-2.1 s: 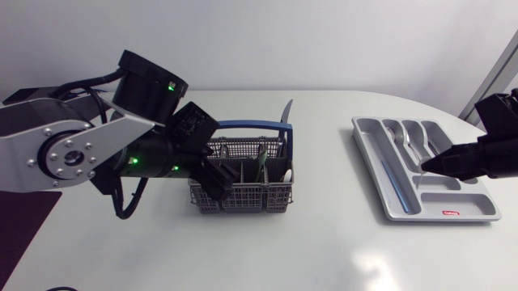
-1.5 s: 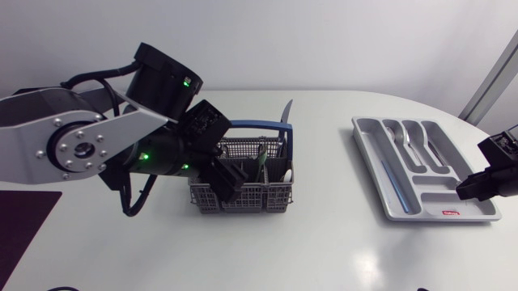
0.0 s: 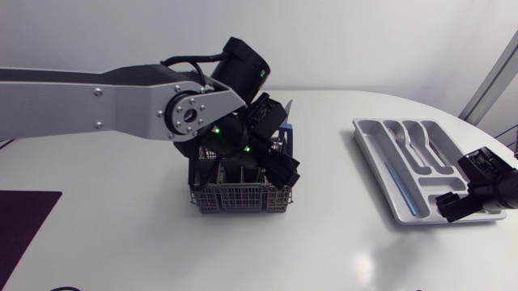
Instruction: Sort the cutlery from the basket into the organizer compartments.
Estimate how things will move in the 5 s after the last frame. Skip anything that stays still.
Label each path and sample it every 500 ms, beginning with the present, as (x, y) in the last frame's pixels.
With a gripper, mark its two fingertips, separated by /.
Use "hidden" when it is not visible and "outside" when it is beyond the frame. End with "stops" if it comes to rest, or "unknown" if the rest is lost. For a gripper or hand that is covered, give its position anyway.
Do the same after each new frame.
white plastic spoon: hidden hidden hidden hidden (279, 172) (286, 150) (292, 169) (298, 193) (302, 201) (301, 202) (320, 205)
robot's left gripper: (273, 168)/(295, 185) (281, 176)/(293, 185) (289, 178)/(293, 181) (289, 183)/(290, 183) (290, 168)/(290, 168) (293, 143)/(293, 143) (296, 160)/(296, 160) (301, 185)/(301, 185) (302, 187)/(302, 187) (302, 185)/(302, 185) (285, 148)/(305, 158)
robot's right gripper: (434, 208)/(468, 195) (413, 209)/(449, 193) (406, 211)/(442, 195) (405, 210)/(441, 193) (401, 211)/(437, 192) (376, 195)/(408, 170) (330, 199)/(348, 167) (304, 219)/(309, 186) (297, 214)/(299, 196) (294, 205)/(294, 203) (308, 212)/(308, 212)

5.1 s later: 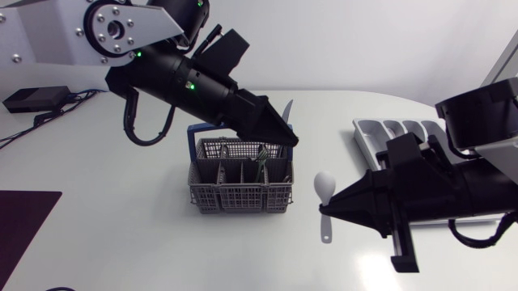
white plastic spoon: (325, 206) (401, 193) (453, 188) (471, 189) (467, 201) (465, 212) stops
robot's left gripper: (276, 142)/(298, 153) (271, 151)/(299, 174) (276, 163)/(302, 193) (275, 166)/(301, 196) (274, 168)/(299, 199) (272, 169)/(296, 200) (280, 169)/(294, 188) (280, 177)/(289, 188) (282, 176)/(290, 186) (283, 178)/(287, 184) (282, 182)/(282, 182)
robot's right gripper: (319, 211)/(319, 211) (392, 196)/(392, 195) (450, 191)/(450, 191) (465, 193)/(465, 192) (466, 202)/(467, 201) (461, 213)/(472, 197) (455, 213)/(475, 187) (444, 217)/(465, 189) stops

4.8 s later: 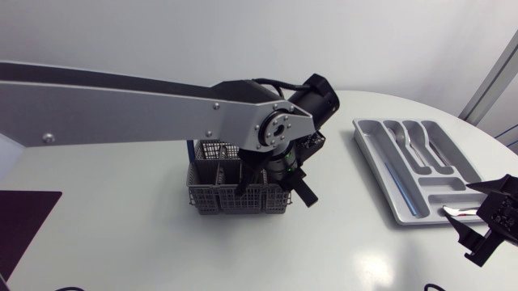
robot's left gripper: (284, 181)/(285, 183) (283, 181)/(283, 181) (284, 162)/(284, 162) (278, 161)/(285, 172) (252, 173)/(262, 195) (239, 191)/(249, 218) (234, 192)/(246, 220) (232, 191)/(245, 220) (232, 183)/(247, 211) stops
robot's right gripper: (442, 217)/(465, 187) (442, 217)/(464, 187) (436, 219)/(459, 189) (425, 227)/(447, 196) (368, 203)/(384, 171) (314, 192)/(329, 168) (285, 184)/(296, 171) (276, 182)/(285, 173) (273, 184)/(276, 180) (274, 184)/(275, 184) (275, 173)/(276, 173)

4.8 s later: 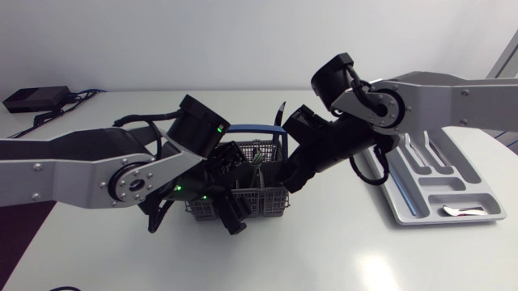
metal teaspoon: (275, 188) (283, 166) (340, 167) (418, 180) (471, 198) (464, 206) (458, 207) stops
robot's left gripper: (233, 182)/(249, 212) (233, 182)/(250, 213) (233, 182)/(250, 213) (236, 183)/(253, 216) (237, 184)/(254, 217) (236, 183)/(253, 217) (231, 180)/(249, 214) (217, 176)/(236, 211) (190, 181)/(210, 215) (161, 183)/(185, 212) (161, 183)/(184, 211)
robot's right gripper: (275, 181)/(275, 180) (282, 162)/(282, 162) (334, 165)/(335, 165) (423, 189)/(423, 189) (476, 202)/(476, 202) (463, 214)/(464, 214) (436, 205)/(443, 205) (435, 187)/(461, 186) (387, 177)/(414, 167) (329, 171)/(352, 158) (296, 186)/(311, 157)

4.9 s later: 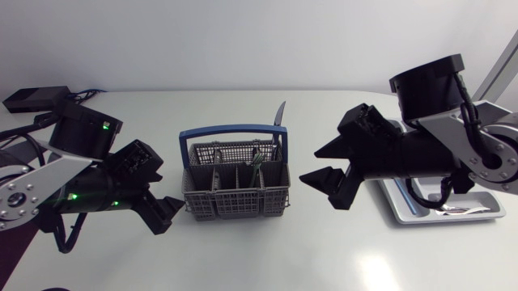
metal fork: (254, 173) (254, 173) (254, 173) (254, 172) (255, 162) (266, 157) (281, 169) (277, 192) (272, 207) (273, 206) (285, 213)
robot's left gripper: (161, 184)/(184, 212) (163, 183)/(185, 211) (165, 181)/(187, 210) (179, 174)/(200, 202) (186, 175)/(206, 203) (192, 169)/(213, 200) (213, 151)/(230, 196) (223, 171)/(229, 221) (232, 182)/(234, 214) (242, 203)/(242, 213) (246, 205)/(246, 211)
robot's right gripper: (298, 182)/(315, 157) (282, 186)/(287, 148) (263, 181)/(261, 149) (258, 165)/(257, 160) (259, 165)/(259, 164) (275, 155)/(275, 155) (309, 179)/(309, 179) (310, 204)/(310, 204) (306, 223)/(306, 223) (308, 222)/(308, 222) (320, 215)/(314, 190)

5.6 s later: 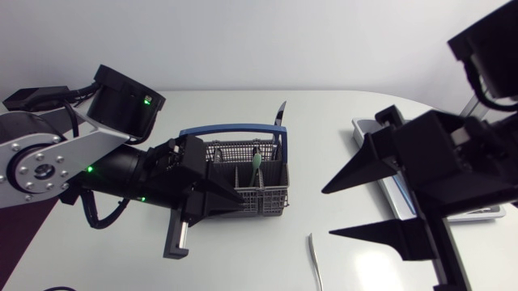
metal fork: (316, 267) (316, 267) (316, 267) hidden hidden (324, 225) (355, 156) (388, 137) (408, 133) (416, 131) (423, 129)
robot's left gripper: (243, 210)/(243, 217) (225, 194)/(227, 230) (217, 199)/(219, 243) (218, 196)/(221, 241) (217, 198)/(219, 243) (214, 193)/(217, 241) (210, 191)/(213, 240) (207, 192)/(211, 241) (207, 191)/(211, 241) (209, 193)/(213, 244) (211, 195)/(215, 246)
robot's right gripper: (330, 239)/(323, 196) outside/(328, 254) outside/(320, 279) outside outside (328, 228)/(328, 228) (345, 154)/(345, 154) (376, 133)/(376, 133) (399, 129)/(399, 129) (411, 128)/(411, 128) (413, 125)/(413, 125)

